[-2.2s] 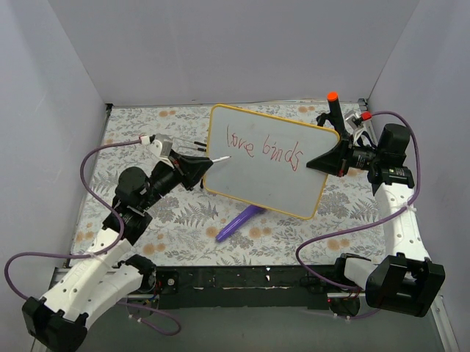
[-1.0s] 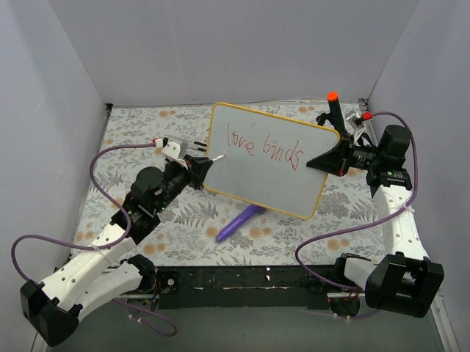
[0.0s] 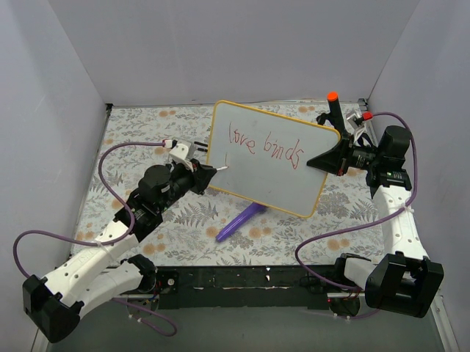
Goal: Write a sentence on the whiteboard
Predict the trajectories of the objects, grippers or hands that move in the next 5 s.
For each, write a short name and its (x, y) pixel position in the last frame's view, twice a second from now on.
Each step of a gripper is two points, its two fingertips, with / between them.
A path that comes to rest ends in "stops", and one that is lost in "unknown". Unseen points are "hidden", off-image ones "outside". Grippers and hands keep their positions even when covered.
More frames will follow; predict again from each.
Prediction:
white marker with red tip: (210, 172) (214, 163) (214, 162) (214, 171) (215, 168) (216, 165) (217, 163) (217, 169) (218, 174) (215, 169) (212, 165)
robot's left gripper: (213, 168)/(215, 169) (217, 159)/(219, 160) (217, 158)/(219, 160) (216, 167)/(219, 168) (219, 168)/(222, 169) (224, 161)/(226, 162) (219, 160)/(221, 161) (222, 166)/(224, 167) (221, 172)/(223, 173) (219, 165)/(221, 167) (214, 161)/(216, 162)

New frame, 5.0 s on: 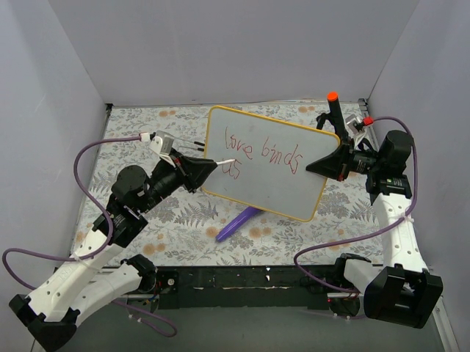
white marker with red tip: (211, 165) (208, 160) (208, 163) (210, 171) (209, 186) (208, 193) (210, 192) (211, 192) (219, 190) (228, 182) (236, 174)
robot's left gripper: (214, 161)/(216, 162) (213, 155)/(214, 156) (212, 159)/(213, 160) (211, 167)/(213, 168) (217, 184)/(218, 186) (212, 186)/(214, 187) (212, 187)/(214, 188) (213, 188)/(214, 190) (221, 189)/(223, 190) (230, 178)/(232, 179) (242, 170)/(244, 172)

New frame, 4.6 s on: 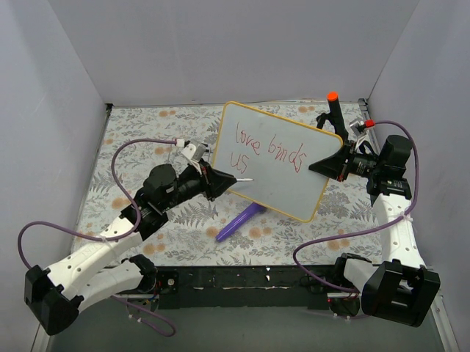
white marker with red tip: (231, 180) (238, 172) (239, 168) (240, 168) (238, 165) (235, 168) (239, 168) (241, 168) (240, 172) (243, 167) (245, 162)
robot's left gripper: (234, 177)/(236, 178) (242, 168)/(244, 169) (243, 165)/(245, 166) (243, 165)/(245, 166) (241, 161)/(243, 162) (238, 164)/(240, 165) (243, 167)/(245, 168) (246, 161)/(248, 162) (244, 167)/(246, 168) (245, 169)/(247, 170) (251, 157)/(253, 158)

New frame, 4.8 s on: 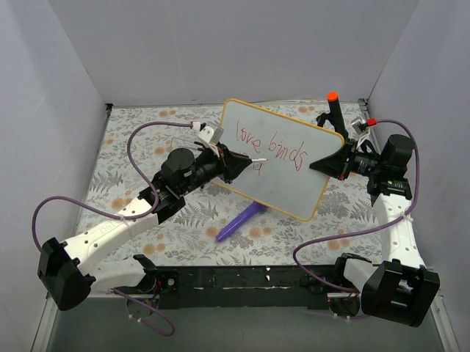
white marker with red tip: (245, 161) (246, 162) (246, 162) (248, 161) (249, 159) (250, 160) (249, 165) (248, 170) (244, 168) (239, 160) (226, 155)
robot's left gripper: (249, 158)/(251, 159) (251, 157)/(253, 158) (248, 162)/(250, 164) (247, 172)/(249, 173) (252, 162)/(254, 163) (255, 156)/(257, 157) (254, 158)/(256, 159) (252, 167)/(254, 168) (251, 174)/(253, 175) (255, 168)/(256, 169) (219, 146)/(221, 148)

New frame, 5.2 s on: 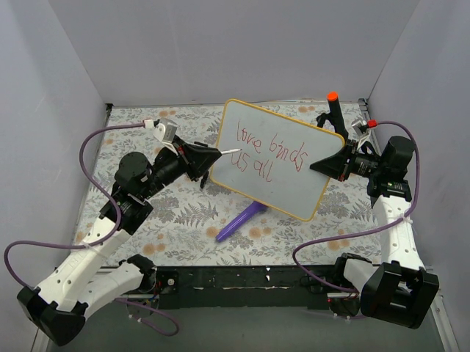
yellow-framed whiteboard: (275, 159) (275, 159) (275, 159) (272, 160) (259, 159) (237, 155) (233, 155) (241, 159) (225, 148) (209, 136) (199, 131)
white marker with red tip: (216, 154) (214, 170) (215, 176) (215, 179) (215, 178) (210, 176) (206, 178) (203, 181) (193, 177) (183, 173) (178, 172)
robot's left gripper: (218, 150)/(220, 151) (217, 166)/(219, 167) (217, 172)/(218, 173) (218, 176)/(219, 177) (218, 175)/(219, 176) (213, 172)/(214, 173) (208, 175)/(210, 176) (206, 179)/(207, 180) (200, 176)/(201, 177) (184, 167)/(185, 168) (179, 169)/(180, 169)
robot's right gripper: (311, 164)/(311, 164) (311, 164)/(311, 164) (311, 164)/(311, 164) (310, 165)/(310, 165) (296, 156)/(296, 156) (270, 147)/(270, 147) (272, 154)/(272, 154) (286, 162)/(286, 162) (270, 147)/(270, 147) (239, 128)/(239, 128) (227, 128)/(227, 128)

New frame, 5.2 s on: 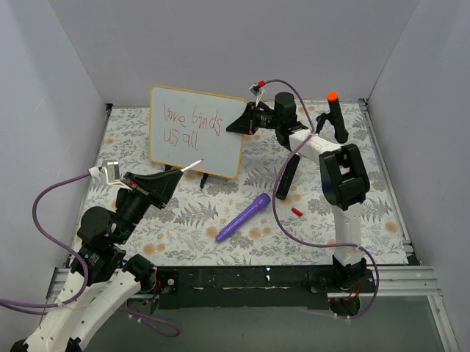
yellow-framed whiteboard: (198, 131) (195, 134) (193, 137) (192, 140) (191, 143) stops
white marker with red tip: (178, 172) (179, 174) (184, 175) (186, 175) (187, 175) (188, 176) (186, 178) (184, 180) (188, 184) (193, 189) (197, 194)
robot's left gripper: (179, 169)/(180, 169) (180, 170)/(181, 170) (186, 170)/(188, 171) (190, 170)/(192, 171) (190, 171)/(192, 172) (190, 172)/(191, 173) (187, 174)/(189, 174) (185, 176)/(187, 177) (187, 179)/(188, 180) (196, 187)/(198, 188) (199, 189)/(200, 191)
robot's right gripper: (226, 129)/(226, 129) (225, 133)/(225, 133) (225, 138)/(225, 138) (226, 136)/(226, 136) (223, 137)/(223, 137) (221, 143)/(222, 139) (222, 147)/(225, 140) (228, 152)/(233, 144) (242, 159)/(247, 147) (286, 192)/(295, 171) (300, 217)/(310, 196)

